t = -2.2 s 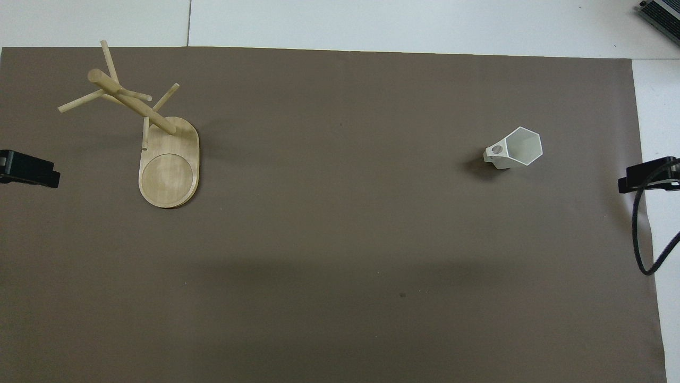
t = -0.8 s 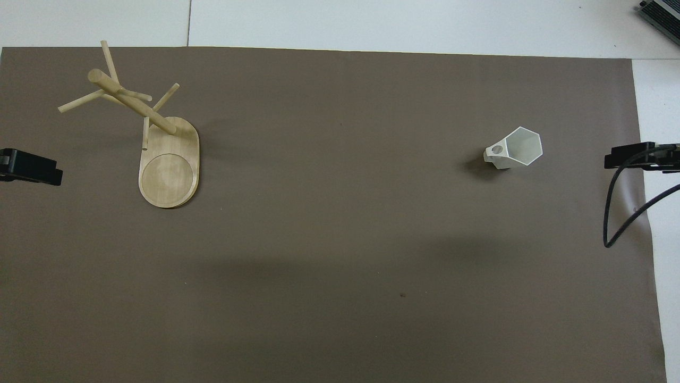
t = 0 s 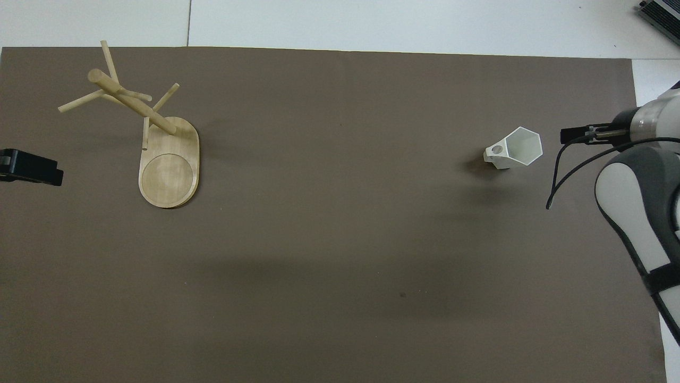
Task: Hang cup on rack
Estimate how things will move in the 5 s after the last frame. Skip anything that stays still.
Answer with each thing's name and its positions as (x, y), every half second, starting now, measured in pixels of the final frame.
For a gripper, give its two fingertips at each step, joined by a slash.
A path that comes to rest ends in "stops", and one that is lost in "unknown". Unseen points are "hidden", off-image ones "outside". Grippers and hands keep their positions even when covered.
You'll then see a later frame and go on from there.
white hexagonal cup: (515, 148) (515, 148) (515, 148) (515, 149) (518, 148) (515, 140) (515, 129) (501, 121) (436, 127) (349, 124) (297, 139)
robot's left gripper: (54, 177)/outside (54, 178)/outside (57, 180)/outside (60, 181)/outside (60, 180)/outside (60, 180)/outside (58, 175)/outside (35, 176)/outside (82, 178)/(32, 161) (117, 191)/(81, 157) (151, 198)/(130, 153)
robot's right gripper: (610, 133)/(564, 136) (580, 140)/(539, 143) (567, 149)/(528, 151) (556, 150)/(529, 152) (537, 149)/(534, 149) (534, 149)/(530, 149) (537, 125)/(534, 125) (529, 123)/(525, 123) (458, 133)/(455, 132) (376, 131)/(373, 130) (320, 143)/(317, 143)

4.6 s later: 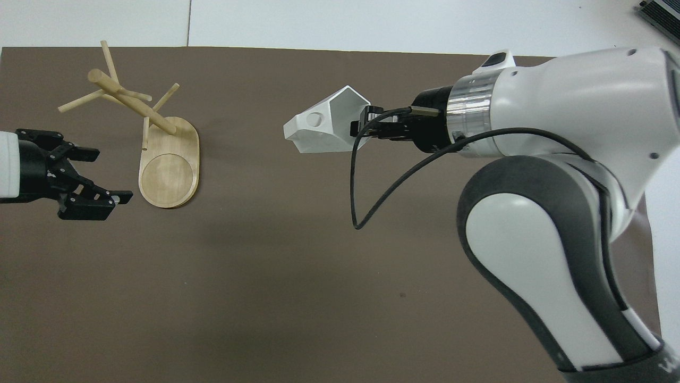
white hexagonal cup: (330, 122) (288, 143) (270, 148) (263, 147) (263, 148) (262, 149) (264, 147) (265, 146) stops
robot's left gripper: (125, 194)/(93, 156) (157, 197)/(138, 151) (188, 188)/(175, 143) (222, 185)/(210, 138) (244, 180)/(230, 132) (252, 180)/(237, 132) (255, 173)/(244, 136) stops
robot's right gripper: (360, 129)/(356, 128) (313, 149)/(309, 149) (292, 152)/(288, 151) (291, 152)/(287, 151) (290, 153)/(286, 152) (290, 154)/(286, 154) (290, 154)/(287, 153) (292, 152)/(290, 151) (293, 152)/(289, 151) (311, 155)/(270, 151) (364, 141)/(319, 133)

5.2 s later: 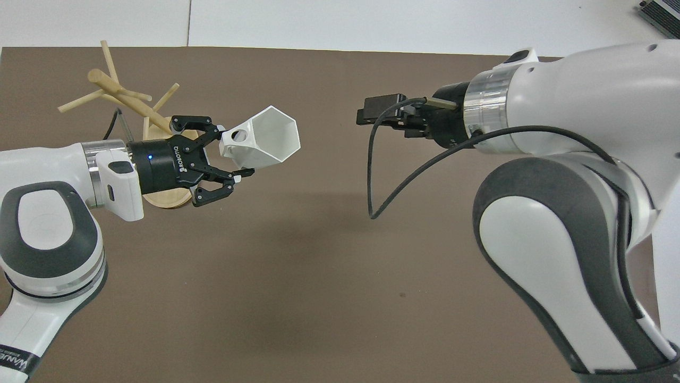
white hexagonal cup: (261, 138) (234, 124) (207, 109) (187, 100) (177, 98) (171, 98) (163, 97) (156, 96) (155, 96) (154, 100) (153, 104)
robot's left gripper: (250, 167)/(238, 133) (225, 153)/(208, 123) (204, 139)/(181, 114) (190, 128)/(163, 109) (185, 127)/(157, 112) (182, 126)/(153, 114) (179, 123)/(151, 116) (167, 119)/(140, 115) (169, 117)/(143, 118) (173, 117)/(148, 119) (172, 122)/(138, 123)
robot's right gripper: (407, 128)/(364, 116) (534, 119)/(492, 105) (629, 131)/(577, 126) (678, 154)/(617, 154) outside/(646, 161) outside/(655, 164) stops

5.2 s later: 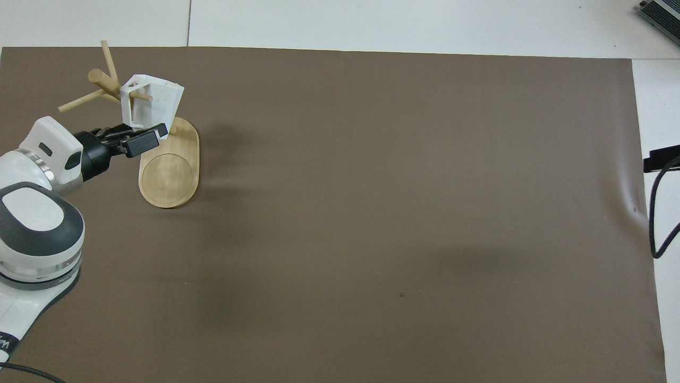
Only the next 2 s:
robot's left gripper: (160, 126)/(128, 124) (126, 151)/(90, 139) (88, 162)/(41, 153) (98, 187)/(40, 177) (72, 184)/(9, 175)

